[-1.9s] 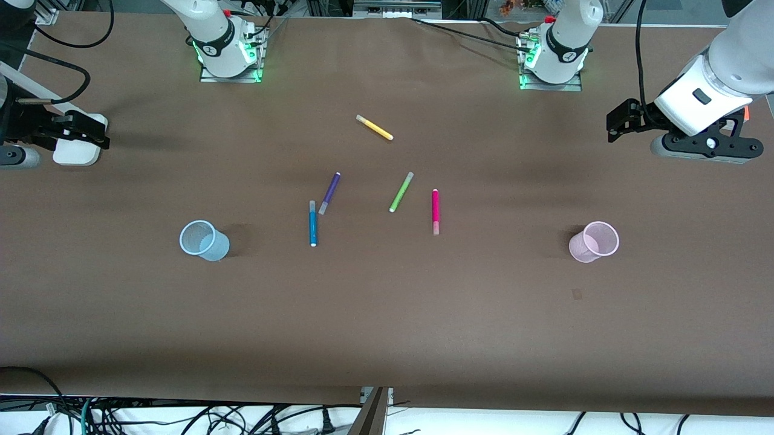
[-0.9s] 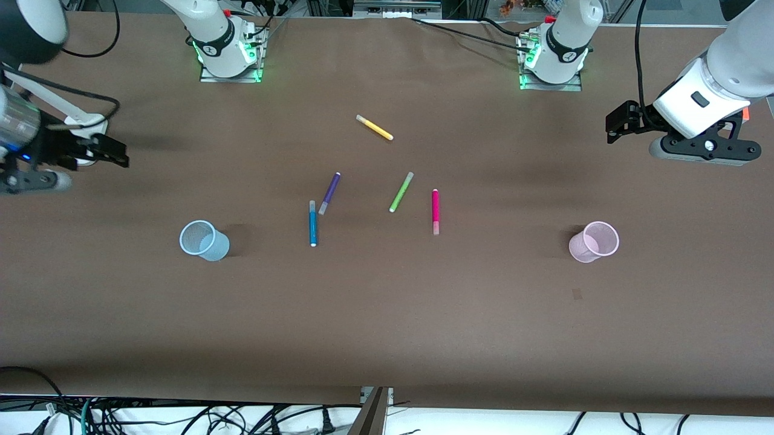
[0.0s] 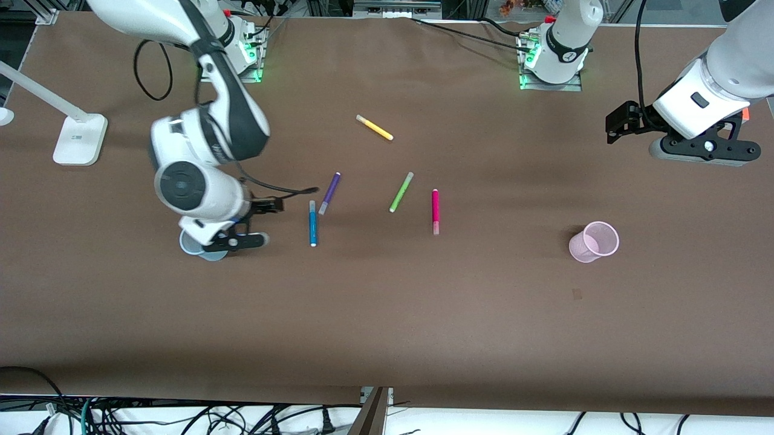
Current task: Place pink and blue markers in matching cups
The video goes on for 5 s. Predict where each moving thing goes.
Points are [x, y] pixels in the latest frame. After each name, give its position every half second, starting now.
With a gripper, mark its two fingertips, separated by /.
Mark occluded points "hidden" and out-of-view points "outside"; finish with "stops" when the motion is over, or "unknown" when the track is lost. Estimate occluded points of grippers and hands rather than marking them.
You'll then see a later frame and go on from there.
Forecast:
blue marker: [312, 224] [312, 224] [312, 224] [312, 224] [312, 224] [312, 224] [312, 224] [304, 230] [296, 236] [242, 237] [184, 238]
robot's left gripper: [610, 139]/[659, 144] [610, 139]/[659, 144] [610, 139]/[659, 144] [610, 139]/[659, 144] [610, 139]/[659, 144] [609, 141]/[658, 146] [608, 141]/[657, 146] [601, 145]/[649, 150] [530, 162]/[574, 164] [478, 198]/[516, 198] [435, 214]/[468, 214]
robot's right gripper: [239, 213]/[276, 210] [281, 204]/[314, 204] [284, 201]/[315, 202] [285, 203]/[316, 203] [286, 202]/[316, 203] [287, 203]/[316, 203] [292, 205]/[313, 205] [301, 208]/[307, 208] [301, 215]/[306, 215] [232, 211]/[238, 209] [139, 217]/[145, 212]

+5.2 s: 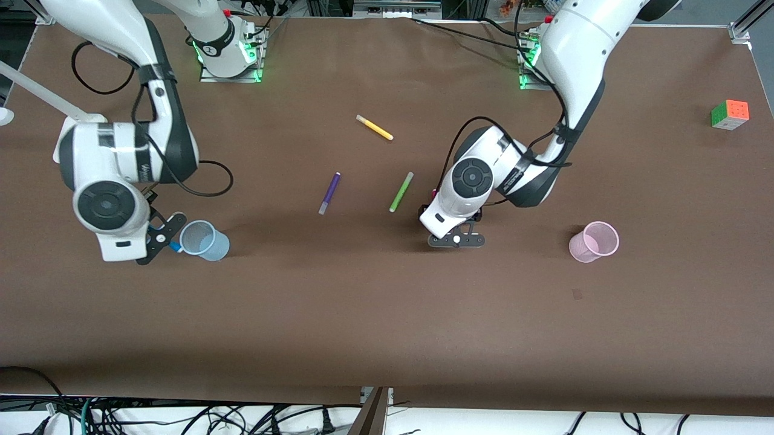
blue marker: [166, 239] hidden hidden hidden hidden [193, 240] stops
pink marker: [435, 211] hidden [435, 211] [447, 215] [461, 219] [474, 223] [543, 239] [591, 246] [611, 249] [605, 249] [604, 241]
robot's left gripper: [430, 218]/[462, 218] [425, 210]/[455, 212] [424, 204]/[454, 207] [429, 208]/[451, 210] [437, 211]/[443, 211] [468, 218]/[474, 218] [545, 233]/[552, 236] [583, 242]/[588, 248] [597, 246]/[601, 252] [592, 248]/[595, 254] [592, 240]/[593, 246]
robot's right gripper: [129, 219]/[134, 214] [137, 223]/[140, 218] [157, 227]/[159, 221] [147, 247]/[161, 219] [127, 254]/[162, 224] [130, 240]/[173, 222] [142, 219]/[185, 218] [88, 196]/[133, 199] [44, 157]/[90, 162] [60, 148]/[107, 151] [55, 149]/[102, 152]

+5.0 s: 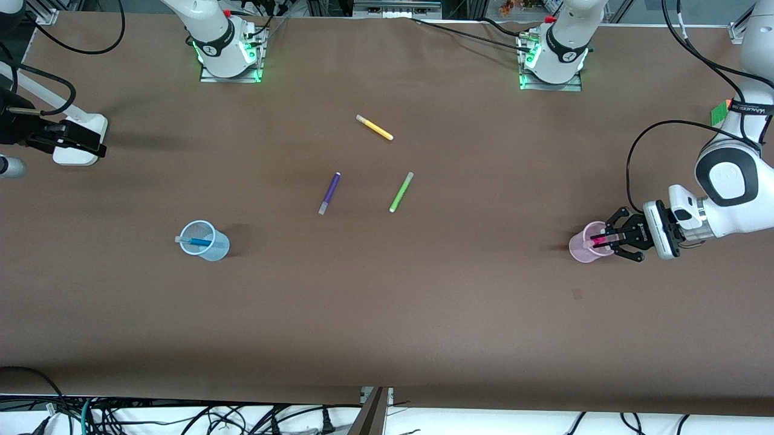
robot's left gripper: [592, 240]/[594, 246] [590, 234]/[595, 250] [602, 229]/[615, 262] [627, 198]/[652, 228] [624, 152]/[668, 167] [621, 145]/[668, 154] [615, 143]/[662, 153] [610, 138]/[658, 148] [617, 139]/[665, 148] stops

